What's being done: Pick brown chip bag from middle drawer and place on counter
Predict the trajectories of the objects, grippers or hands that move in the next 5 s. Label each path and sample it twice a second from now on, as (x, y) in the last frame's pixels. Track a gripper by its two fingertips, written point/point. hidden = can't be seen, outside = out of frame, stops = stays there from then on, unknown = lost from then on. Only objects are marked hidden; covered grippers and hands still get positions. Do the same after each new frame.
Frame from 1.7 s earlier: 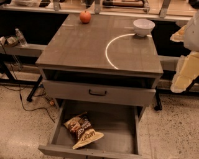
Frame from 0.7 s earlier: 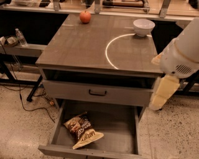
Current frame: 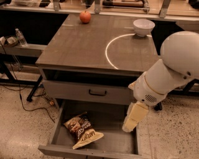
white robot gripper with yellow fingers: (126, 130)/(129, 87) (120, 135)/(125, 93) (114, 140)/(121, 99) (103, 143)/(112, 105) (92, 146)/(103, 110) (83, 150)/(96, 116) (81, 148)/(97, 118) (82, 144)/(99, 119) (83, 143)/(101, 120) (86, 140)/(97, 126) (88, 137)/(94, 130)

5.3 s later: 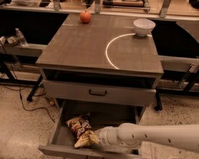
brown chip bag: (82, 130) (90, 131) (100, 122) (108, 118) (118, 109) (134, 91) (139, 76) (142, 69) (140, 41) (121, 28) (94, 32)
white robot gripper with yellow fingers: (90, 136)/(93, 133) (95, 132)/(97, 129) (105, 120)/(107, 118) (112, 115)/(114, 112) (124, 103)/(125, 101) (138, 85)/(140, 82) (145, 70)/(146, 66) (146, 62)/(148, 58) (145, 32)/(147, 28) (126, 18)/(128, 14) (96, 21)/(98, 18)

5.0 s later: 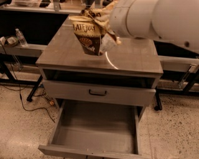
brown chip bag: (94, 32) (83, 28) (84, 29) (88, 30) (88, 29) (88, 30) (92, 32) (97, 34) (96, 39) (97, 37) (98, 37)
white robot gripper with yellow fingers: (96, 21)/(98, 18) (85, 18)/(87, 14) (85, 19)/(87, 15) (89, 21)/(90, 18) (91, 22)/(93, 20) (94, 24)/(95, 21) (103, 27)/(104, 24) (107, 32)/(109, 24) (106, 43)/(110, 19) (112, 46)/(120, 11) (133, 39)/(153, 0)

